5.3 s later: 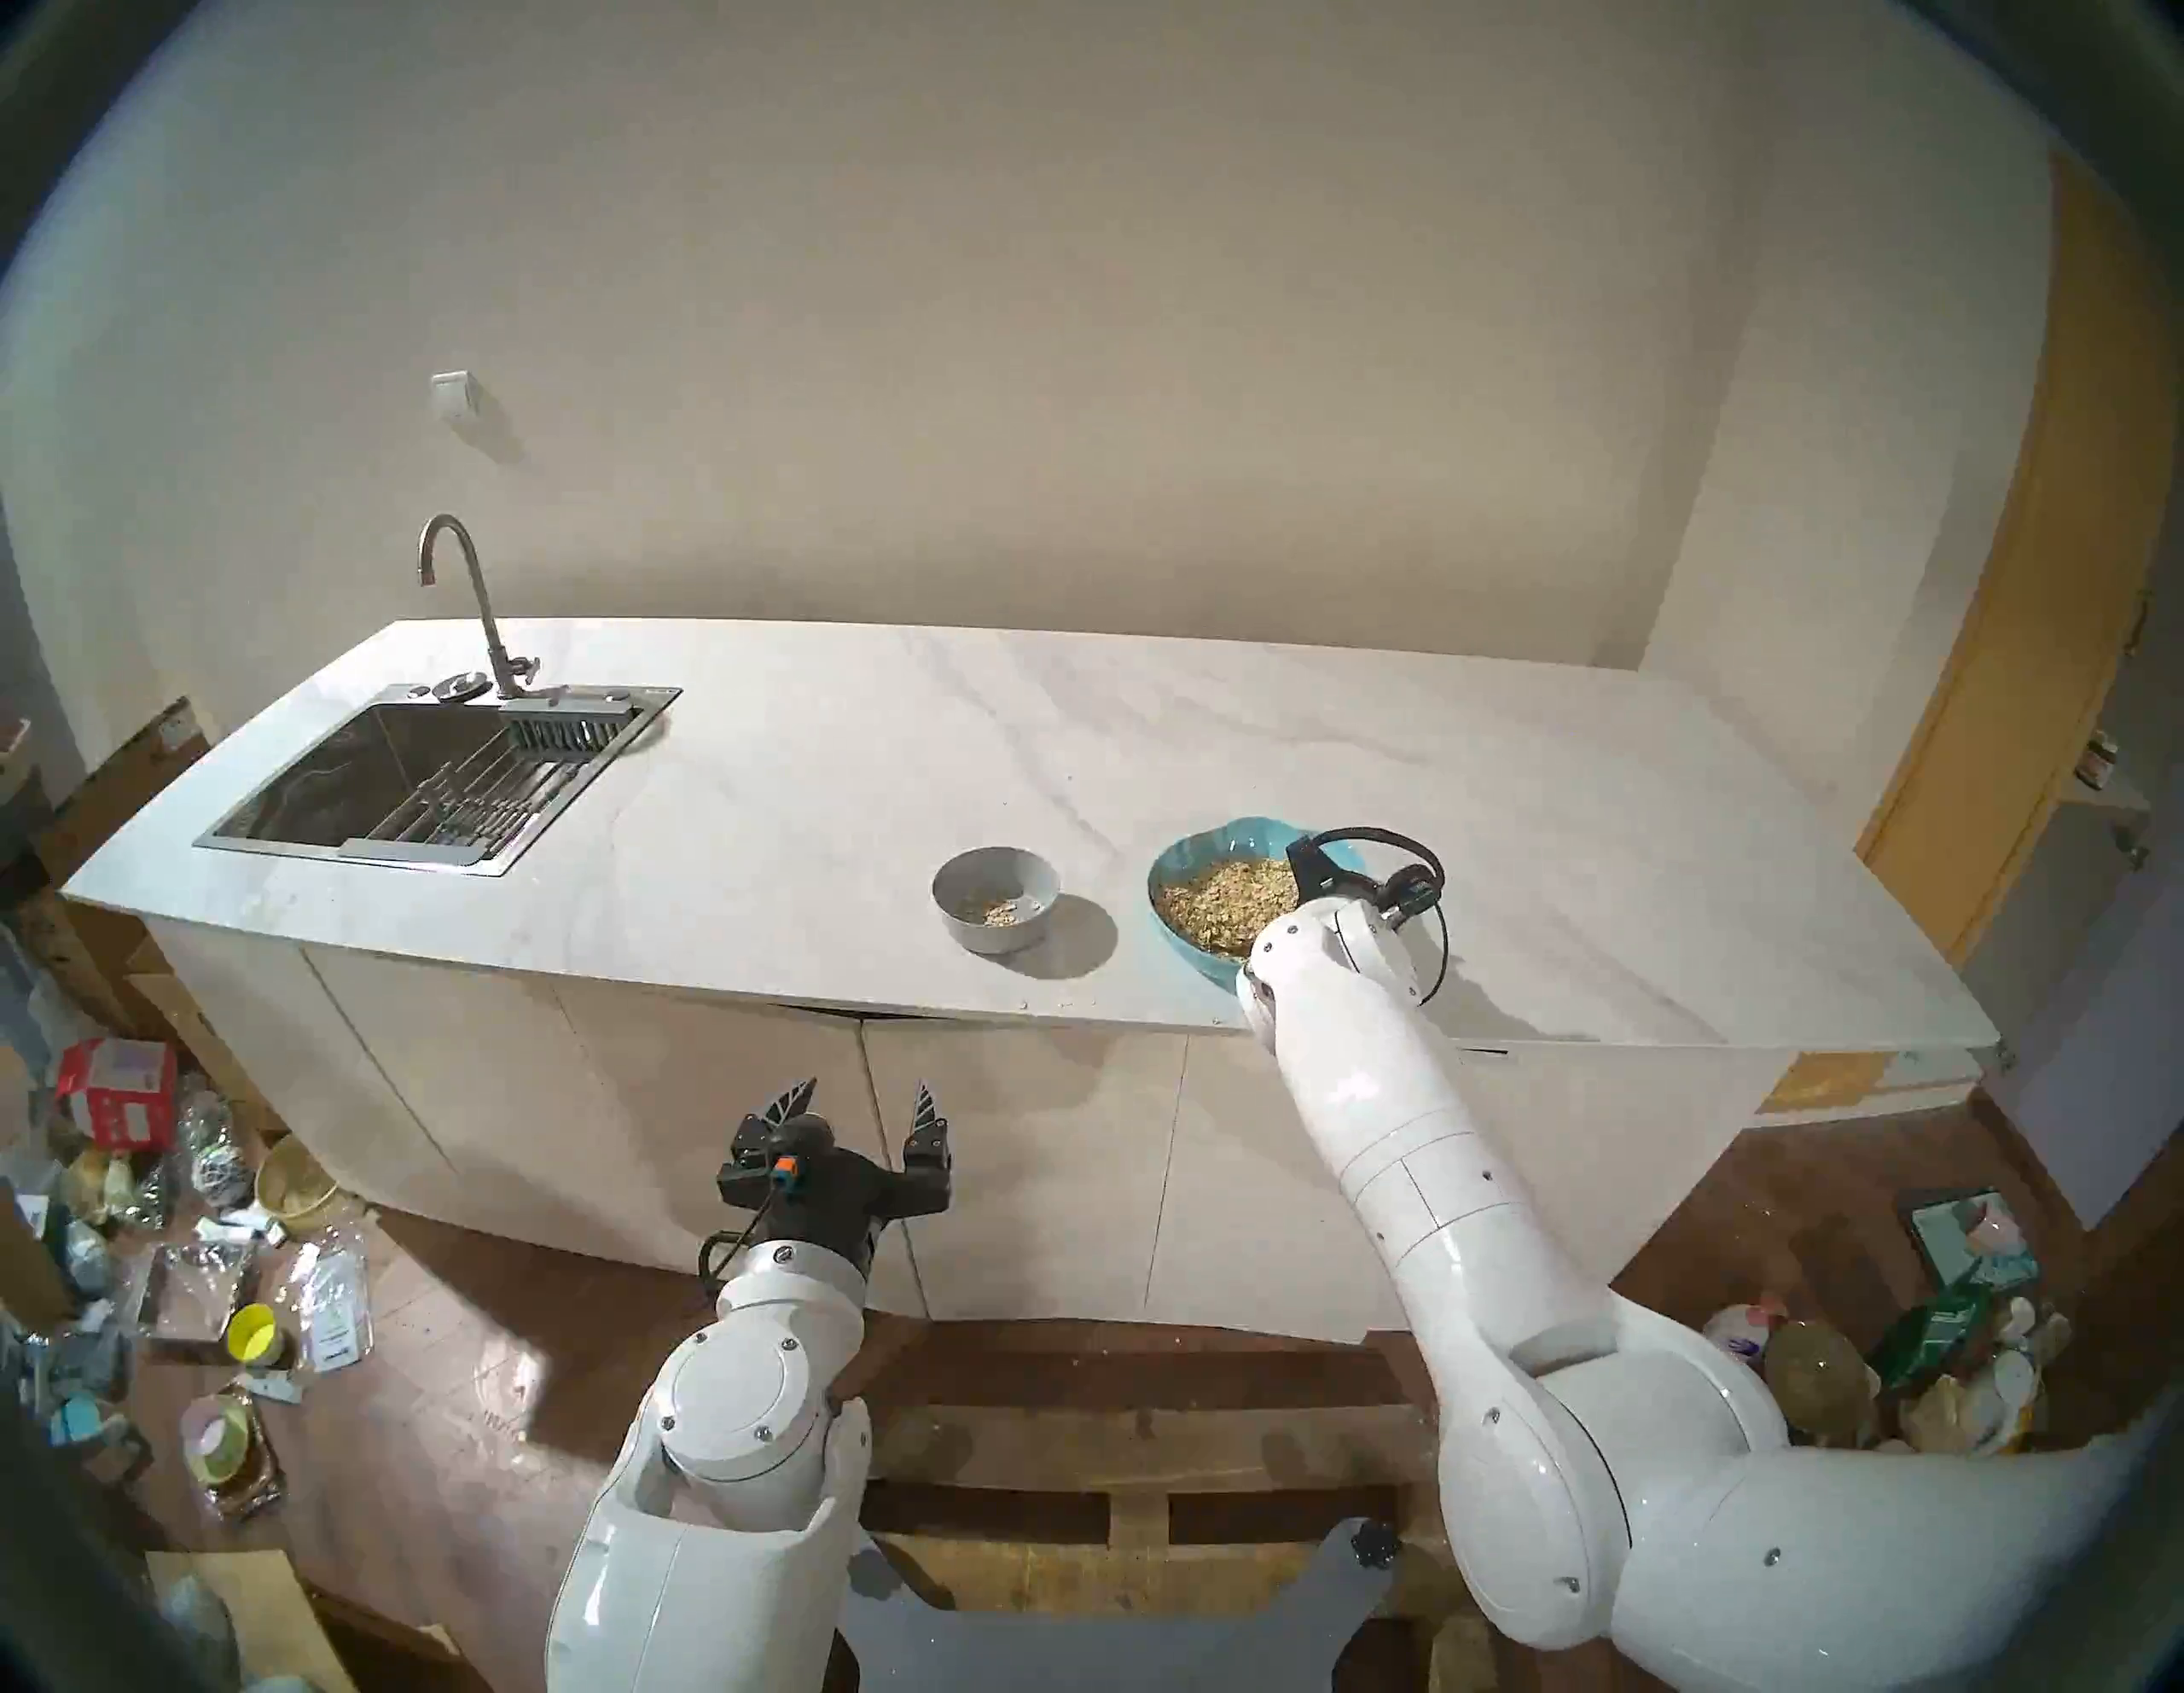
metal spoon: (1293, 915) (1283, 893) (1276, 867) (1273, 864) (1292, 869) (1308, 881) (1307, 894) (1296, 911) (1285, 902) (1275, 887) (1268, 869)
robot's right gripper: (1348, 902)/(1346, 899) (1331, 886)/(1329, 883) (1332, 836)/(1330, 833) (1331, 829)/(1329, 826) (1344, 819)/(1342, 816) (1359, 822)/(1357, 820) (1355, 831)/(1353, 828) (1346, 841)/(1343, 839) (1328, 852)/(1325, 850) stops

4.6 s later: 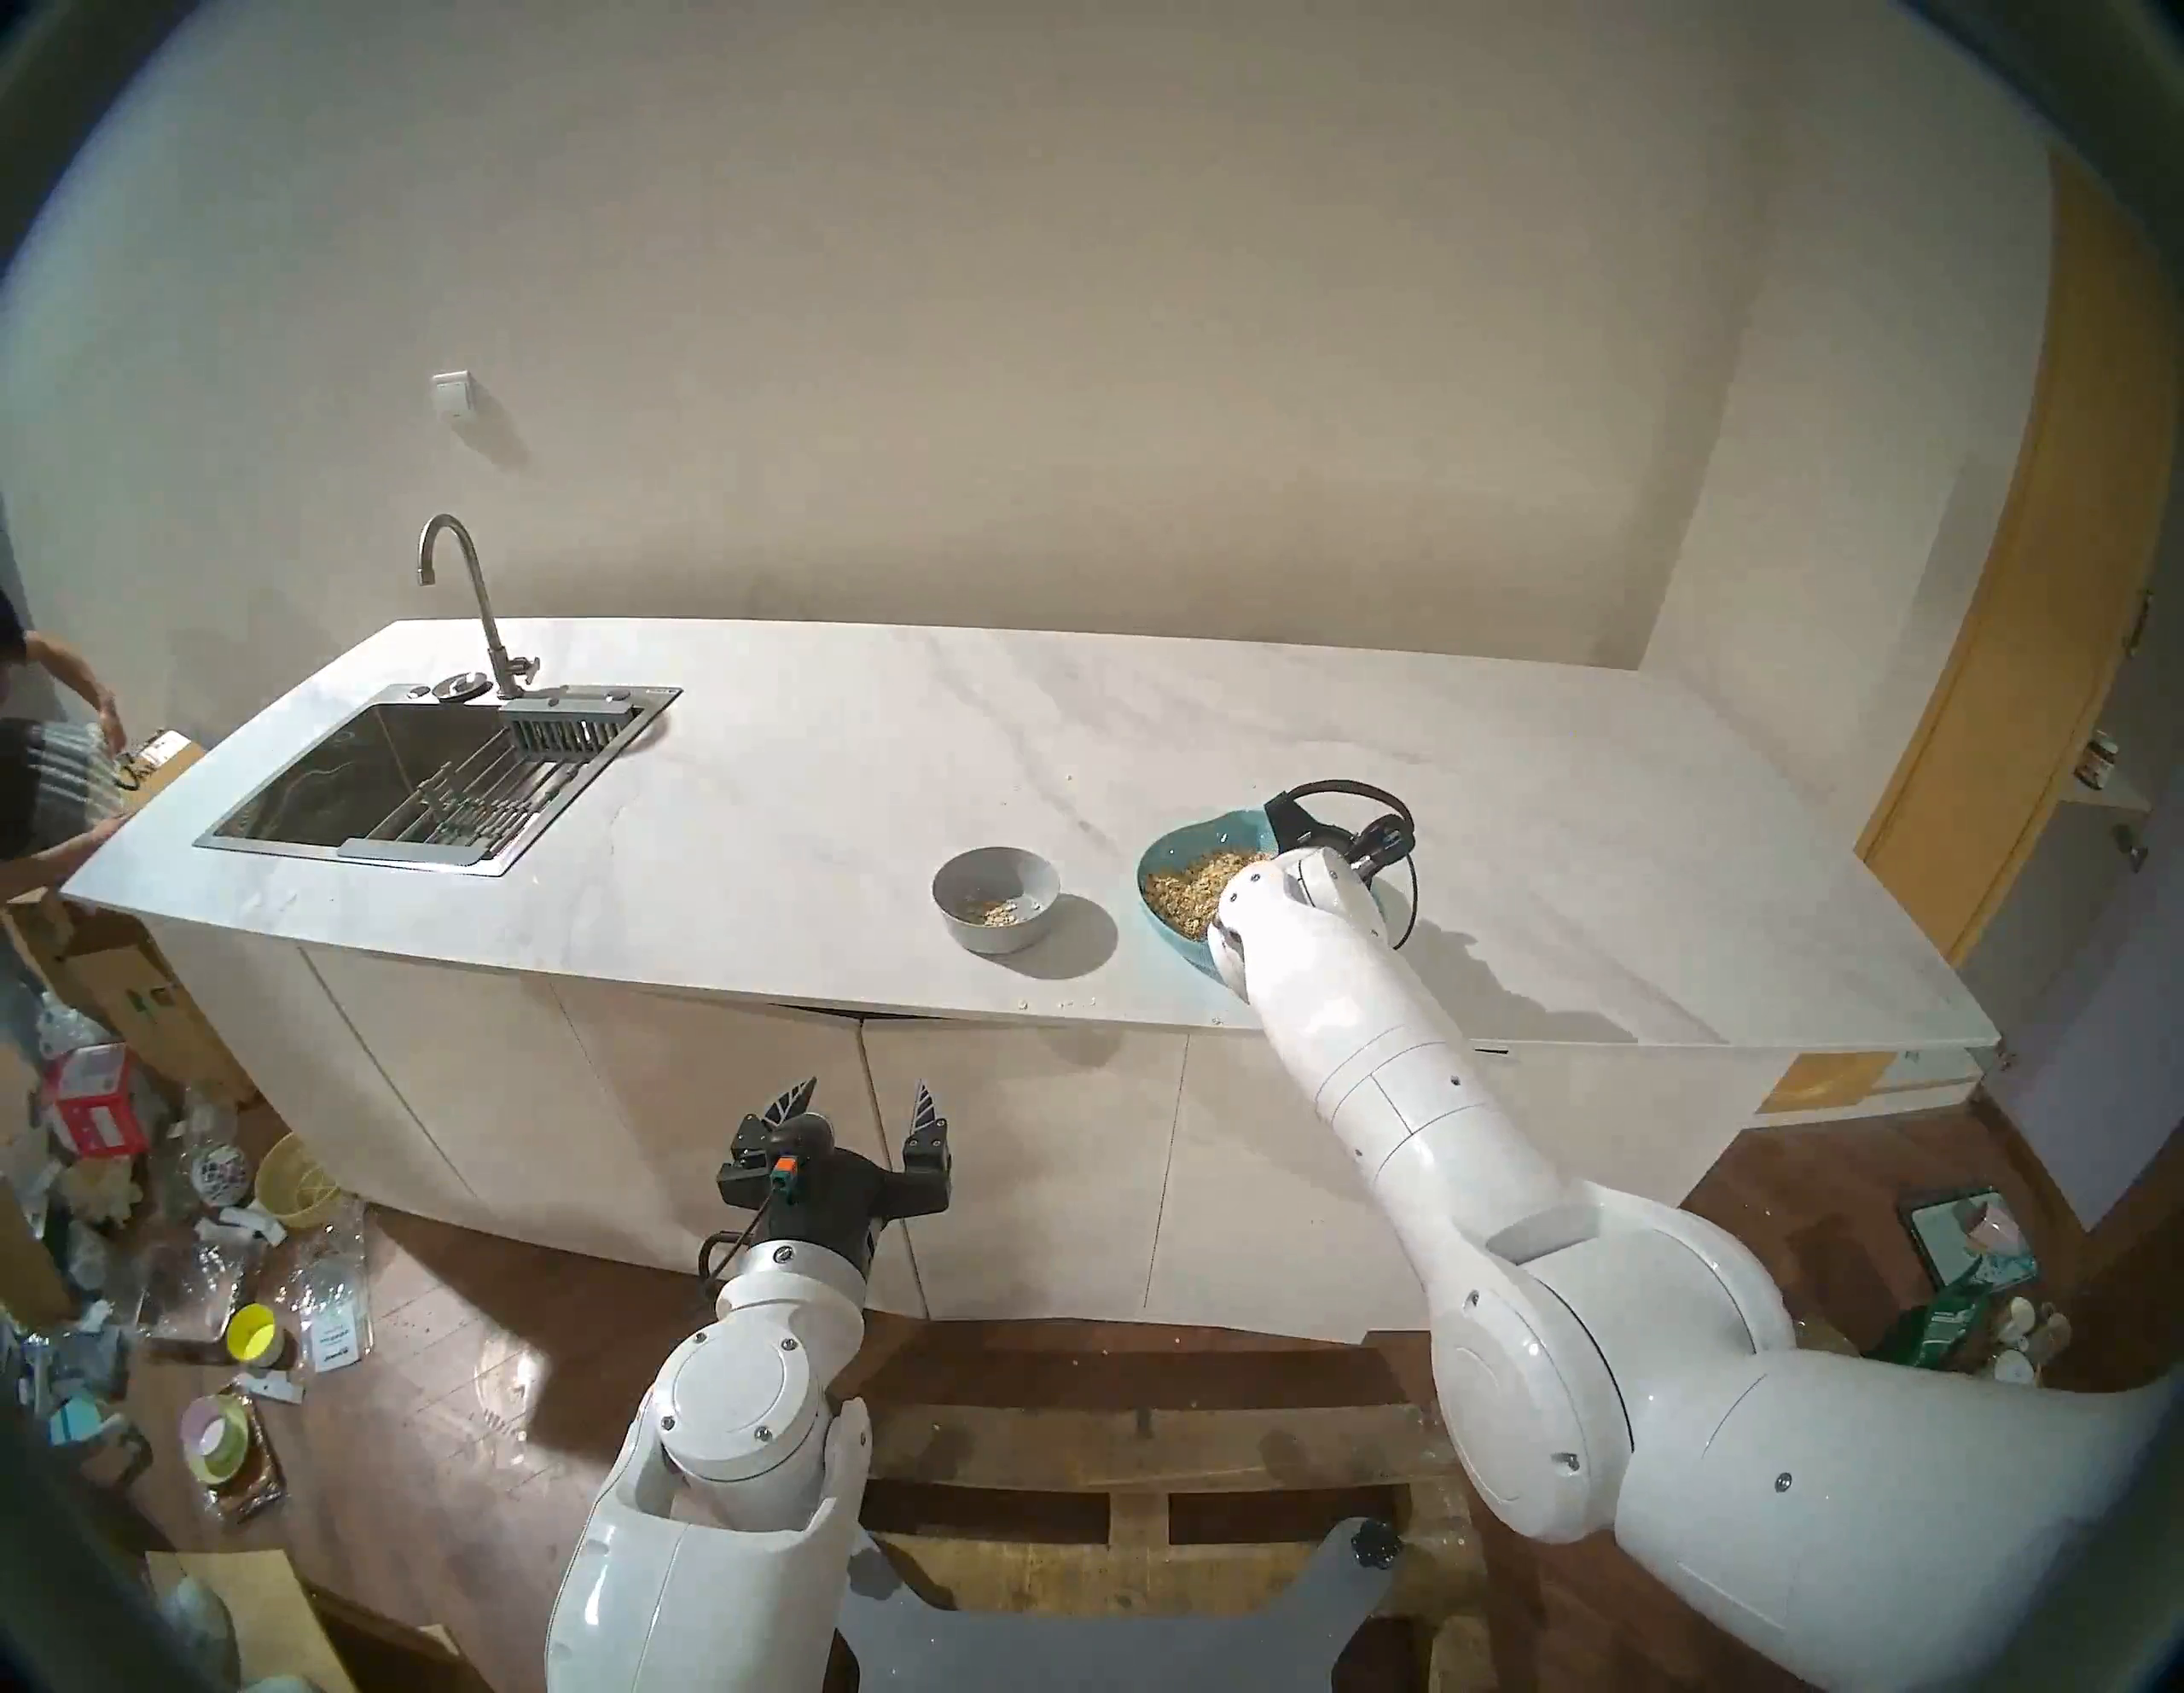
metal spoon: (1273, 884) (1267, 865) (1261, 846) (1248, 825) (1225, 809) (1184, 809) (1133, 816) (1089, 827) (1054, 832) (1023, 841) (1023, 859)
robot's right gripper: (1333, 856)/(1331, 853) (1331, 856)/(1330, 853) (1324, 828)/(1322, 825) (1318, 809)/(1318, 806) (1291, 789)/(1290, 786) (1251, 786)/(1250, 783) (1200, 787)/(1199, 784) (1155, 795)/(1154, 792) (1124, 789)/(1122, 786) (1064, 771)/(1062, 768) (1093, 811)/(1090, 809)

